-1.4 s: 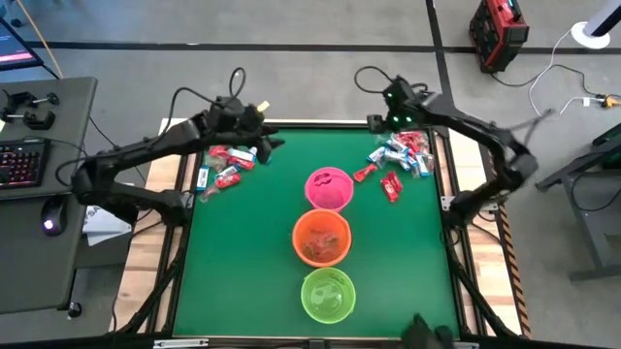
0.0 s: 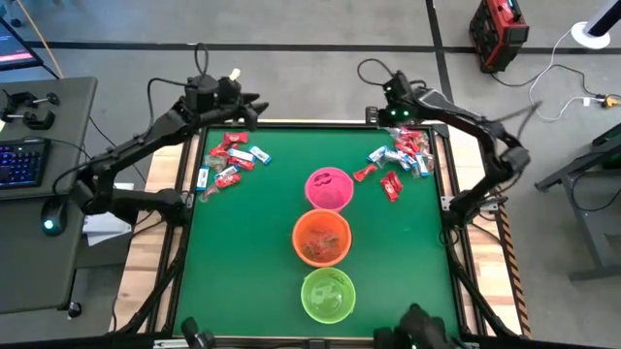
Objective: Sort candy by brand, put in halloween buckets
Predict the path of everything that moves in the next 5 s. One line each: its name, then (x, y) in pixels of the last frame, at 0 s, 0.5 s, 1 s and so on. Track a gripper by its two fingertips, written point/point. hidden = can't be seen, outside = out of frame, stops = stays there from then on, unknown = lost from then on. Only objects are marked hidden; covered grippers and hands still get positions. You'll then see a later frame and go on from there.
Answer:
clear-wrapped candy: (380, 163) (379, 165) (378, 167) (377, 170) (377, 172) hidden hidden (352, 218) (341, 228) (331, 239) (323, 246)
robot's left gripper: (260, 96)/(268, 103) (275, 116)/(282, 121) (283, 132)/(291, 137) (284, 140)/(291, 147) (281, 140)/(289, 147) (280, 142)/(287, 150) (277, 146)/(284, 154) (272, 150)/(279, 159) (271, 151)/(278, 161) (225, 167)/(236, 174) (213, 183)/(223, 191)
robot's right gripper: (377, 124)/(378, 124) (383, 159)/(383, 159) (385, 164)/(387, 164) (380, 161)/(387, 162) (373, 173)/(381, 171) (373, 177)/(379, 175) (371, 170)/(372, 170) (349, 233)/(349, 233) (329, 242)/(328, 235) (334, 207)/(337, 194) (334, 202)/(337, 190)

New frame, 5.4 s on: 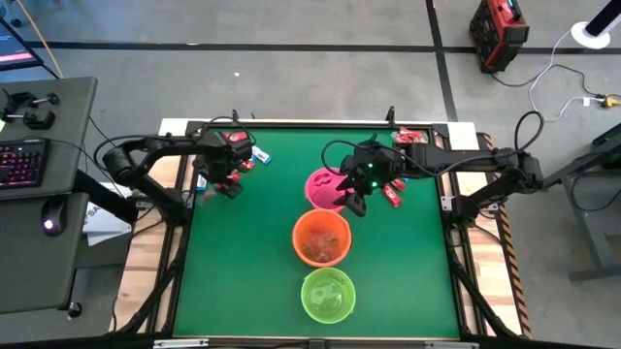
clear-wrapped red candy: (208, 195) (206, 197) (208, 197) (227, 198) (278, 218) (309, 238) (317, 243) stops
robot's left gripper: (211, 184)/(221, 192) (206, 186)/(215, 195) (206, 193)/(214, 201) (226, 192)/(227, 193) (284, 213)/(283, 214) (311, 229)/(309, 238) (292, 184)/(293, 196) (276, 171)/(280, 176) (278, 176)/(281, 182) stops
robot's right gripper: (334, 203)/(337, 191) (334, 202)/(337, 189) (334, 201)/(338, 189) (338, 204)/(340, 191) (360, 196)/(363, 182) (364, 203)/(365, 189) (376, 194)/(382, 182) (401, 164)/(415, 162) (413, 154)/(427, 152) (418, 150)/(431, 149) (426, 156)/(427, 156)

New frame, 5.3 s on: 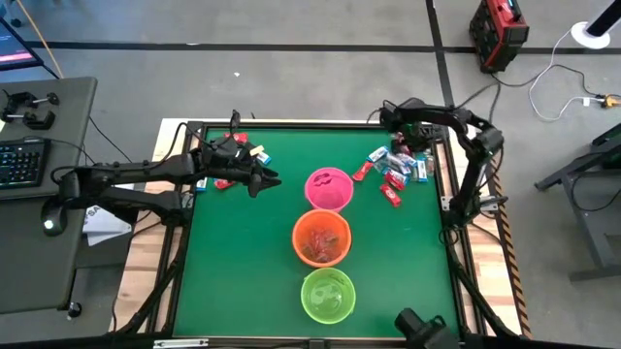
clear-wrapped red candy: (413, 151) (411, 151) (411, 151) (411, 153) (397, 157) (363, 193) (327, 234) (325, 243) stops
robot's left gripper: (278, 176)/(281, 182) (279, 173)/(282, 179) (278, 172)/(282, 178) (278, 171)/(282, 177) (278, 169)/(282, 174) (276, 163)/(281, 168) (276, 163)/(281, 167) (256, 150)/(264, 158) (210, 151)/(219, 160) (208, 156)/(215, 164) (210, 159)/(213, 162)
robot's right gripper: (424, 151)/(424, 151) (427, 149)/(427, 149) (427, 163)/(438, 166) (429, 162)/(438, 164) (425, 150)/(426, 150) (355, 192)/(355, 192) (331, 234)/(332, 230) (336, 215)/(340, 199) (337, 200)/(342, 186) (337, 201)/(342, 186) (337, 206)/(342, 191)

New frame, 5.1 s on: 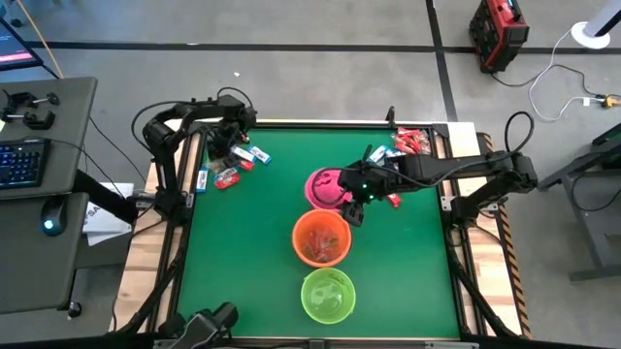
clear-wrapped candy: (219, 163) (242, 175) (275, 198) hidden (277, 208) (277, 208) (277, 209) (281, 202) (303, 214) (322, 237) (321, 241)
robot's left gripper: (210, 160)/(211, 160) (218, 149)/(218, 149) (266, 185)/(266, 185) (292, 221)/(292, 221) (272, 206)/(273, 209) (271, 193)/(282, 199) (273, 204)/(285, 208) (273, 194)/(274, 194) (298, 222)/(298, 223) (316, 230)/(314, 240) (283, 189)/(285, 200)
robot's right gripper: (337, 206)/(342, 191) (340, 201)/(345, 186) (357, 176)/(365, 161) (361, 172)/(369, 158) (362, 172)/(371, 159) (363, 168)/(373, 155) (364, 166)/(373, 153) (366, 167)/(376, 153) (373, 169)/(382, 153) (378, 164)/(387, 150) (392, 171)/(405, 163)

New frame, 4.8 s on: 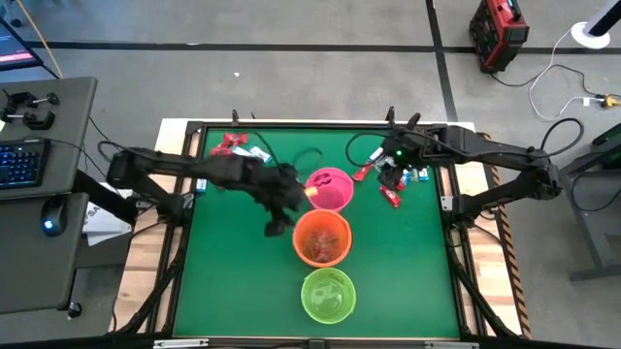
clear-wrapped candy: hidden hidden hidden hidden (395, 166) (356, 185) (326, 226) (323, 240) stops
clear-wrapped red candy: hidden hidden hidden hidden hidden hidden hidden (214, 166) (215, 168) (226, 180) (253, 202)
robot's left gripper: (296, 210)/(295, 223) (275, 186)/(278, 195) (272, 188)/(275, 197) (271, 180)/(275, 190) (270, 177)/(276, 186) (268, 171)/(275, 179) (268, 171)/(275, 180) (235, 148)/(244, 155) (211, 161)/(220, 168) (212, 168)/(218, 173) (236, 168)/(236, 168)
robot's right gripper: (383, 167)/(394, 154) (393, 178)/(408, 177) (411, 170)/(427, 170) (409, 173)/(418, 172) (416, 166)/(417, 165) (351, 182)/(352, 182) (324, 229)/(326, 221) (325, 208)/(329, 194) (326, 198)/(331, 183) (327, 197)/(331, 182) (349, 196)/(352, 181)

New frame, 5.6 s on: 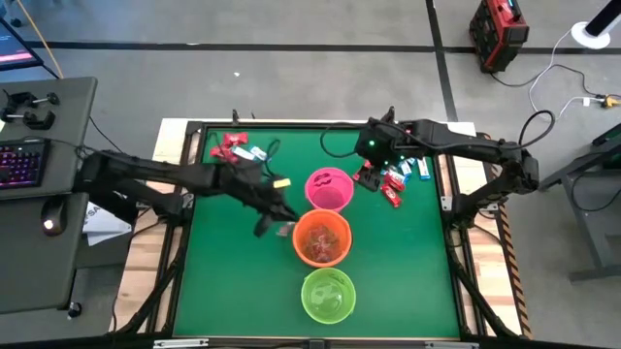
clear-wrapped red candy: (285, 229) (285, 229) (285, 229) hidden (289, 231) (289, 231) hidden (283, 223) (285, 216) (294, 221) (306, 230)
robot's left gripper: (300, 220)/(300, 220) (277, 224)/(277, 227) (287, 217)/(292, 226) (289, 220)/(294, 227) (279, 217)/(279, 218) (283, 225)/(287, 234) (286, 226)/(294, 235) (276, 224)/(278, 226) (284, 215)/(284, 216) (319, 226)/(317, 234) (295, 202)/(295, 214)

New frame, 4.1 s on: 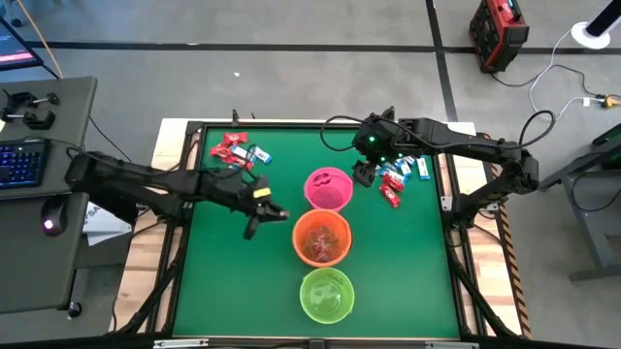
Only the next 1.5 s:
clear-wrapped red candy: (285, 214) (297, 223) (308, 232) (319, 240)
robot's left gripper: (289, 217)/(288, 219) (320, 225)/(318, 235) (289, 197)/(291, 208) (280, 183)/(285, 191)
robot's right gripper: (353, 168)/(361, 155) (355, 170)/(362, 156) (371, 177)/(380, 166) (384, 160)/(397, 157)

